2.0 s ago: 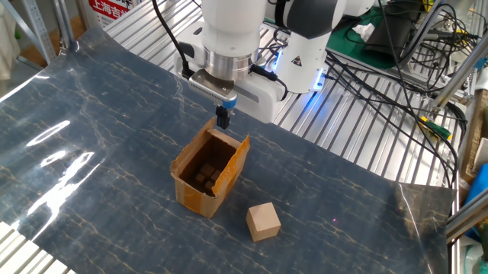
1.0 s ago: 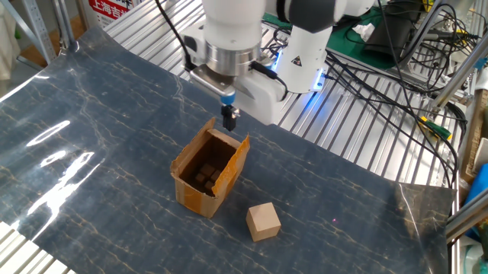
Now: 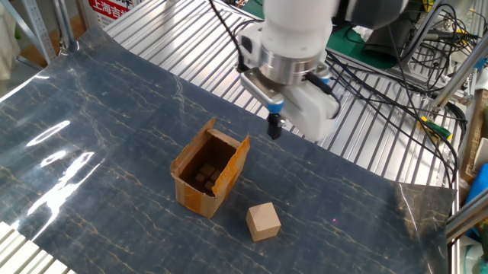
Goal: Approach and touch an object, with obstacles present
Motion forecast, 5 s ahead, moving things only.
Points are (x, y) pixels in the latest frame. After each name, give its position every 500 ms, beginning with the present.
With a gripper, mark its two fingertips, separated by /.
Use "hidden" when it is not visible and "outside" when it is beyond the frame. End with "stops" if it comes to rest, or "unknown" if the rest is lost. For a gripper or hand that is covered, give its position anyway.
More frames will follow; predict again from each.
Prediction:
gripper: (272, 136)/(272, 136) (276, 139)/(276, 139) (276, 139)/(276, 139) (276, 139)/(276, 139) (277, 139)/(277, 139) (278, 139)/(278, 139) (281, 140)/(281, 140) (295, 150)/(295, 150) (302, 164)/(302, 164) (302, 177)/(302, 177) (300, 188)/(300, 188)

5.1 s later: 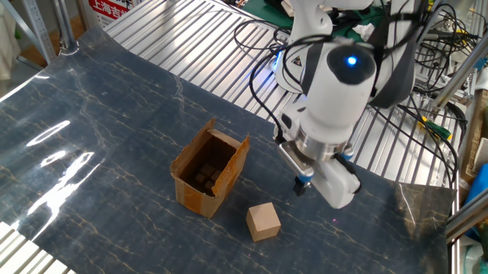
gripper: (299, 192)/(299, 192) (294, 200)/(294, 200) (289, 207)/(289, 207) (286, 210)/(286, 210) (286, 210)/(286, 210) (286, 210)/(286, 210) (287, 210)/(287, 210) (288, 211)/(288, 211) (284, 220)/(284, 220) (278, 223)/(278, 223) (275, 222)/(275, 222)

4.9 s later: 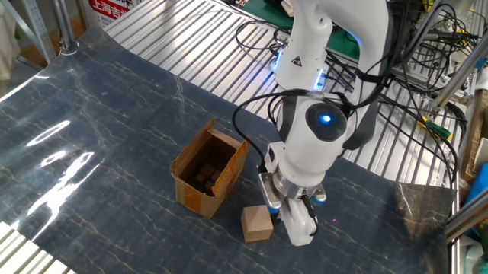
gripper: (273, 223)/(273, 223) (276, 220)/(276, 220) (276, 217)/(276, 217) (278, 195)/(278, 195) (277, 181)/(277, 181) (275, 177)/(275, 177) (275, 179)/(275, 179) (274, 179)/(274, 179) (274, 168)/(274, 168) (264, 148)/(264, 148) (249, 122)/(249, 122)

